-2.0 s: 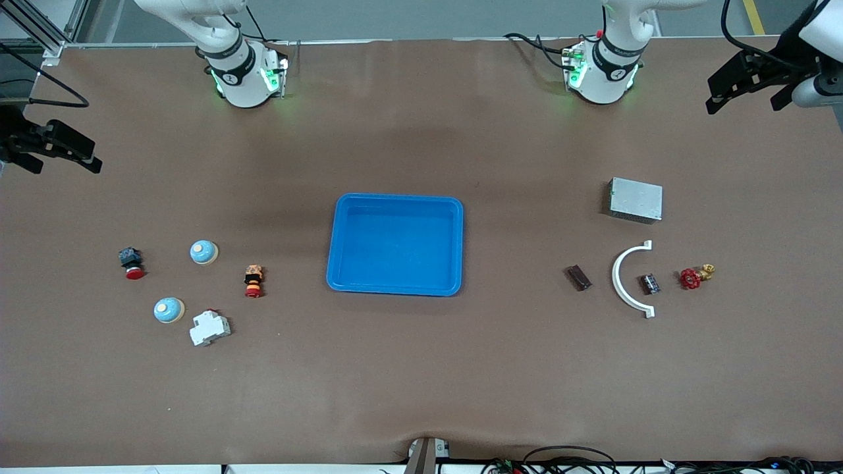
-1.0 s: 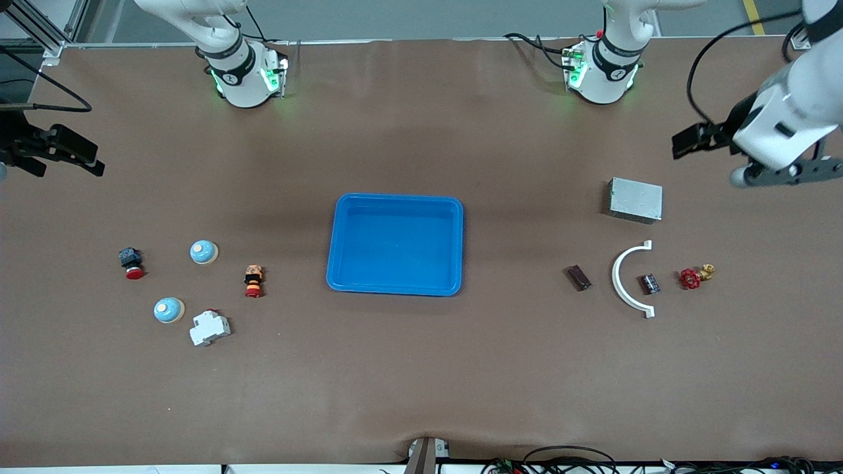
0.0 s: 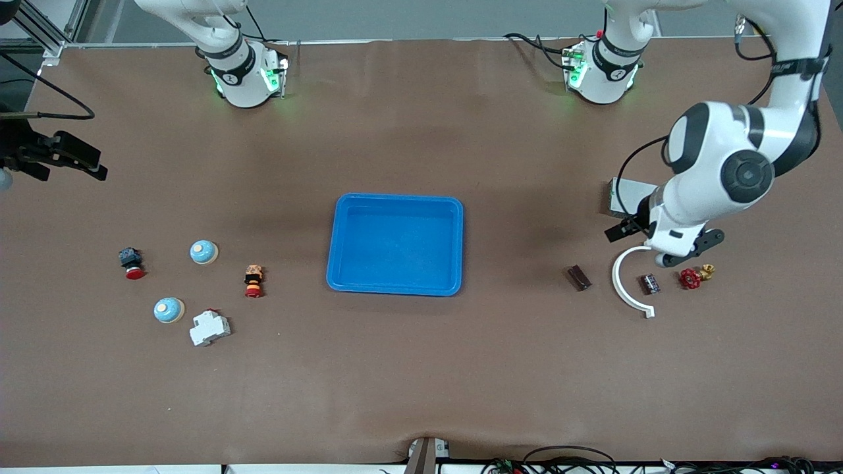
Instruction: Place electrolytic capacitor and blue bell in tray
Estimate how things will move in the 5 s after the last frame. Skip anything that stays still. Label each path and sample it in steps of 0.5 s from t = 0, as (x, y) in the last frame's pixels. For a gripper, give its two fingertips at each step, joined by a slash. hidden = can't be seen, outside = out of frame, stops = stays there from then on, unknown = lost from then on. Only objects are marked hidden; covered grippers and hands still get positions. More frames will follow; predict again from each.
dark brown cylindrical capacitor: (578, 278) (578, 278) (578, 278) (578, 278) (556, 265) (517, 249) (480, 240) (442, 231) stops
robot's left gripper: (610, 236)/(644, 218) (586, 267)/(610, 249) (574, 282)/(594, 267) (577, 278)/(585, 272) (556, 268)/(564, 261) (505, 246)/(513, 238) (447, 224)/(454, 216) (433, 227)/(440, 219) (441, 245)/(459, 219) (514, 259)/(538, 231) (598, 274)/(627, 251)
robot's right gripper: (51, 176)/(104, 176) (74, 191)/(123, 191) (106, 242)/(150, 244) (142, 256)/(181, 257) (169, 250)/(204, 250) (179, 252)/(212, 250) (182, 254)/(215, 252) (184, 252)/(217, 250) (184, 251)/(215, 249) (189, 252)/(212, 250) (183, 243)/(207, 240)

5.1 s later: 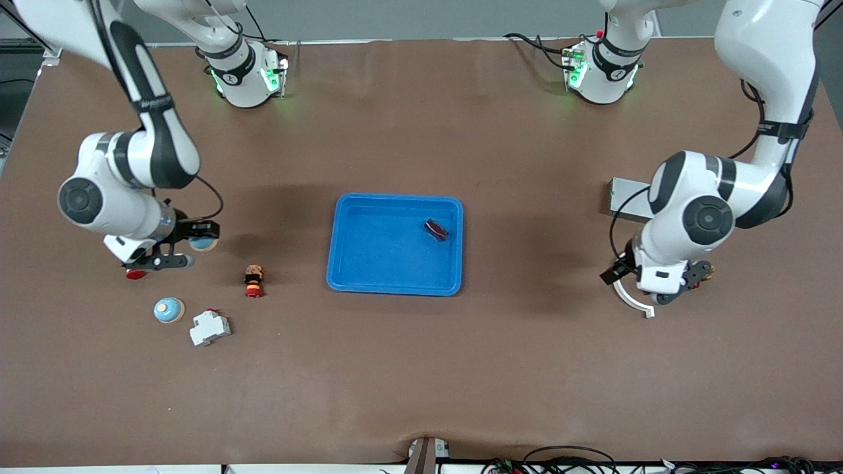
small black electrolytic capacitor: hidden (649, 283) (649, 283) (649, 283) (648, 279) (611, 273) (534, 270) (460, 266) (447, 267) (434, 267) (431, 267)
light blue bell: (203, 238) (284, 219) (341, 221) (356, 224) stops
robot's left gripper: (608, 275)/(637, 253) (633, 280)/(660, 263) (645, 282)/(670, 271) (640, 286)/(660, 277) (648, 282)/(659, 277) (614, 269)/(625, 262) (529, 261)/(538, 251) (455, 266)/(461, 255) (428, 266)/(434, 256) (429, 285)/(446, 258) (486, 288)/(515, 262)
robot's right gripper: (191, 236)/(215, 235) (282, 211)/(306, 215) (331, 215)/(354, 220) (345, 218)/(367, 224) (351, 219)/(373, 224) (348, 213)/(380, 220) (302, 207)/(339, 213) (197, 241)/(238, 235) (122, 278)/(166, 262) (101, 309)/(140, 287) (137, 315)/(170, 294)

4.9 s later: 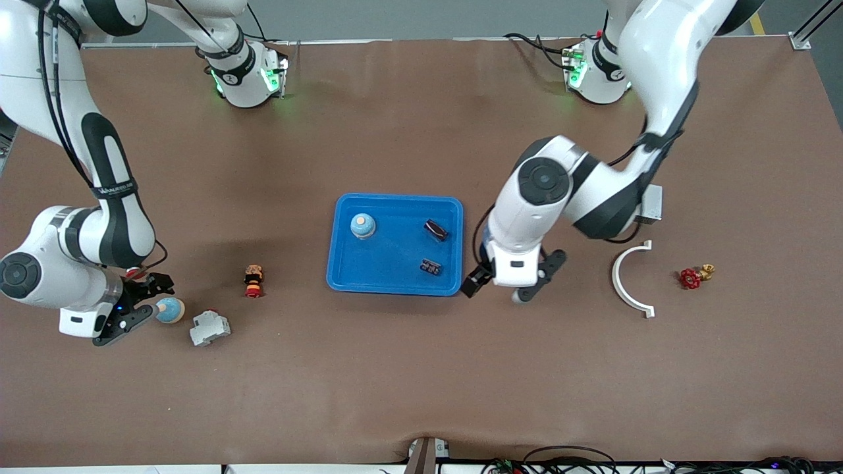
light blue bell: (169, 309) (169, 309) (169, 309) (171, 309) (173, 308) (196, 300) (245, 283) (293, 267) (329, 264) (348, 262) (352, 261)
robot's left gripper: (469, 291)/(496, 264) (545, 277)/(580, 250) (620, 251)/(664, 228) (680, 218)/(733, 205) (714, 171)/(770, 161) (721, 147)/(777, 140) (708, 139)/(764, 135) stops
robot's right gripper: (136, 313)/(169, 292) (142, 317)/(174, 296) (150, 317)/(181, 296) (155, 316)/(185, 295) (162, 315)/(182, 299) (164, 304)/(185, 289) (196, 271)/(222, 263) (279, 264)/(307, 260) (326, 262)/(352, 259) (335, 255)/(360, 252) (339, 255)/(363, 252)

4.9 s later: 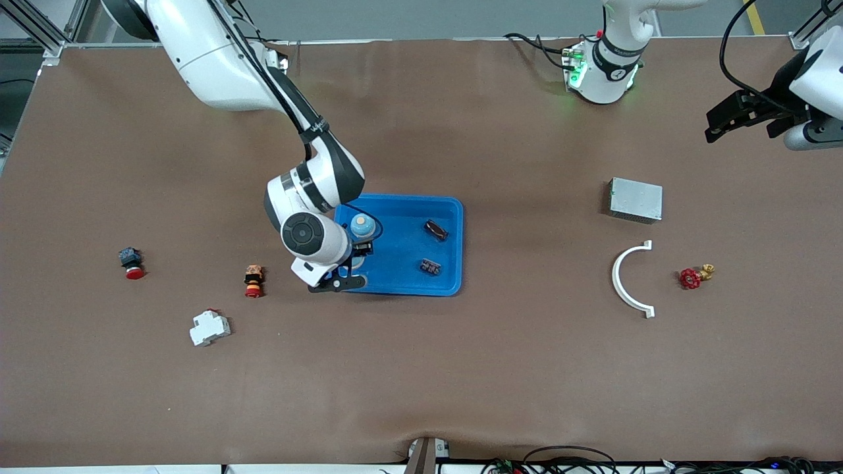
robot's right gripper: (339, 254)/(364, 251) (341, 257)/(365, 254) (341, 259)/(366, 256) (330, 248)/(365, 245) (265, 215)/(306, 213) (145, 199)/(189, 197) (88, 200)/(138, 201) (64, 196)/(114, 199) (69, 184)/(118, 186) (57, 184)/(107, 187) (57, 184)/(106, 187)

